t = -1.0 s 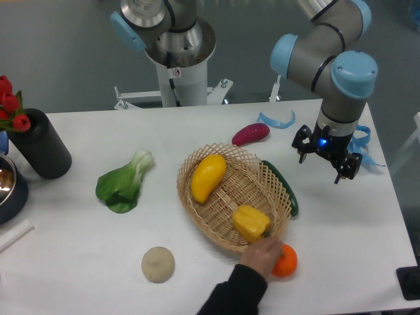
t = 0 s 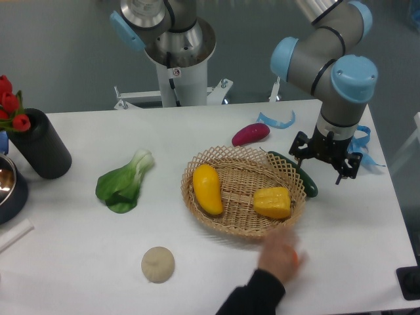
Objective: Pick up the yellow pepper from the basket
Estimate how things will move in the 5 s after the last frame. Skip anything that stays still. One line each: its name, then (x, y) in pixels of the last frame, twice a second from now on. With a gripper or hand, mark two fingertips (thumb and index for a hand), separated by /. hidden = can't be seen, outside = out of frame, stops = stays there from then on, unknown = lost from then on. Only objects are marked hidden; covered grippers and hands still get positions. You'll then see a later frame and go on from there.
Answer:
orange fruit: (283, 261) (256, 261) (241, 261) stops
human hand: (266, 238)/(278, 226) (189, 265)/(200, 250) (146, 280)/(157, 263) outside outside outside outside outside outside outside outside
gripper: (338, 180)/(302, 166) (320, 178)/(282, 176) (298, 187)/(263, 193) (285, 189)/(252, 199) (281, 186)/(251, 200) (278, 183)/(252, 201) (280, 181)/(258, 203) (278, 185)/(257, 207) (280, 189)/(259, 212) (278, 191)/(256, 213) (276, 190)/(254, 212)

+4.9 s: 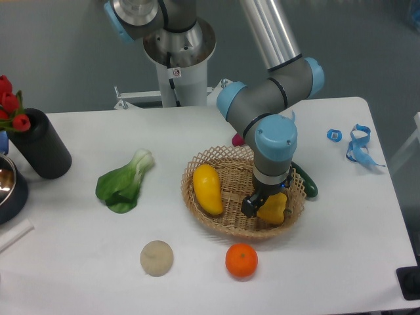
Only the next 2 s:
yellow bell pepper: (271, 207) (274, 210) (277, 210) (301, 212) (337, 218)
gripper: (276, 190)/(254, 212) (273, 196)/(261, 208) (274, 198)/(264, 206) (282, 195)/(274, 199) (330, 206)/(319, 209)

